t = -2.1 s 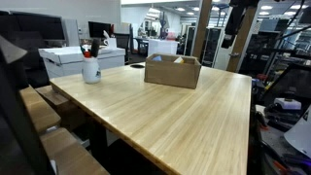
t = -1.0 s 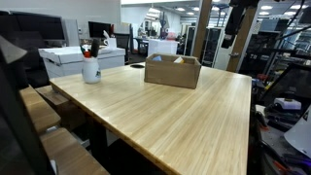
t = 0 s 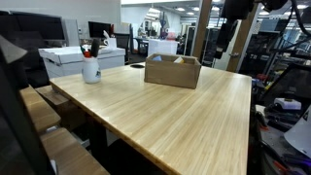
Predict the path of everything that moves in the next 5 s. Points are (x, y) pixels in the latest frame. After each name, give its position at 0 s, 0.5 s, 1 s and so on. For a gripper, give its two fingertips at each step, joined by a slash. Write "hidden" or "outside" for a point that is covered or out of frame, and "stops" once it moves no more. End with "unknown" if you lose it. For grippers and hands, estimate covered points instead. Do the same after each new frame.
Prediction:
brown cardboard box: (173, 71) (173, 71) (173, 71) (173, 71) (173, 71) (173, 71) (179, 70) (199, 71) (201, 71) (203, 72) (205, 72)
blue cube: (157, 60) (157, 60) (157, 60) (157, 60) (157, 60) (157, 60) (163, 60) (189, 61) (191, 61) (193, 61) (194, 62)
black robot gripper: (217, 58)/(224, 52) (207, 61)/(214, 54) (198, 64)/(205, 56) (192, 67)/(199, 60) (186, 69)/(193, 62) (186, 70)/(193, 64) (191, 68)/(194, 65) (200, 66)/(203, 65) (202, 66)/(205, 65) (205, 71)/(208, 69) (208, 76)/(211, 73)

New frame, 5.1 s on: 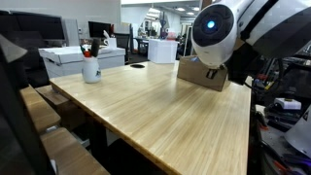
brown cardboard box: (206, 72) (207, 73) (208, 73) (208, 73) (208, 73) (208, 73) (208, 73) (209, 73) (211, 73) (221, 73) (223, 71)
blue cube: (195, 62) (196, 62) (196, 62) (196, 62) (196, 62) (196, 62) (196, 62) (197, 62) (198, 62) (208, 62) (209, 61)
black robot gripper: (208, 77)/(212, 74) (206, 79)/(214, 73) (205, 80)/(215, 68) (208, 77)/(219, 64) (212, 73)/(223, 65) (215, 76)/(225, 68) (214, 78)/(225, 69) (216, 80)/(224, 73) (219, 82)/(223, 77) (223, 80)/(226, 78) (223, 78)/(226, 76)

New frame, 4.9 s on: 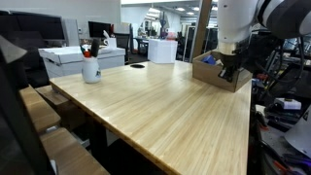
brown cardboard box: (223, 71) (223, 68) (222, 65) (221, 62) (221, 59) (222, 58) (223, 58) (224, 59) (224, 58) (225, 54) (225, 52)
blue cube: (209, 61) (207, 61) (204, 61) (199, 62) (196, 62) (195, 62) (197, 63) (200, 63) (199, 64) (196, 65) (195, 67)
black robot gripper: (223, 77)/(226, 76) (221, 83)/(225, 81) (220, 87)/(223, 85) (218, 90)/(222, 88) (218, 91)/(221, 88) (217, 92)/(221, 89) (217, 92)/(220, 89) (216, 90)/(220, 87) (217, 91)/(220, 88) (218, 93)/(221, 90) (218, 95)/(222, 92)

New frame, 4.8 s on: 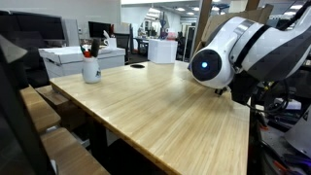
brown cardboard box: (225, 52) (225, 52) (225, 51) (225, 51) (224, 48) (224, 44) (222, 48) (221, 55) (220, 59) (223, 63) (224, 65)
blue cube: (195, 67) (195, 67) (194, 68) (193, 67) (192, 64) (193, 57) (194, 58) (194, 61) (195, 64) (197, 68) (199, 70)
black robot gripper: (218, 94)/(222, 91) (218, 96)/(222, 93) (218, 96)/(222, 93) (218, 97)/(222, 94) (216, 94)/(219, 91) (215, 86)/(219, 84) (216, 87)/(220, 85) (218, 91)/(221, 88) (217, 93)/(221, 90) stops

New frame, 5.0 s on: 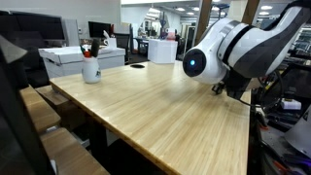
blue cube: (199, 70) (199, 70) (196, 71) (188, 76) (183, 83) stops
wooden cube: hidden hidden hidden hidden (199, 74) (199, 74) (200, 75) (200, 76) (200, 78) (200, 81) (200, 81)
orange and green toy block: hidden hidden hidden hidden hidden hidden hidden hidden hidden (236, 100) (241, 107)
black robot gripper: (216, 94)/(220, 91) (216, 94)/(220, 92) (216, 96)/(220, 94) (217, 99)/(221, 96) (216, 99)/(221, 96) (216, 99)/(224, 96) (218, 100)/(227, 92) (224, 102)/(231, 80) (224, 105)/(234, 79) (220, 96)/(235, 76) (215, 88)/(232, 70)

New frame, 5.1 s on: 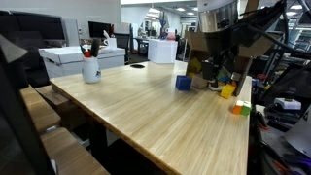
brown cardboard box: (219, 67) (219, 67) (220, 66) (220, 66) (220, 66) (220, 66) (220, 66) (219, 67) (217, 67) (211, 65) (207, 61)
black robot gripper: (214, 87)/(231, 70) (209, 76)/(226, 61) (204, 65)/(221, 53) (202, 51)/(220, 41) (202, 42)/(222, 32) (206, 47)/(225, 37) (210, 53)/(228, 43) (211, 60)/(228, 49) (212, 59)/(222, 50) (207, 55)/(212, 50) (206, 52)/(209, 48)

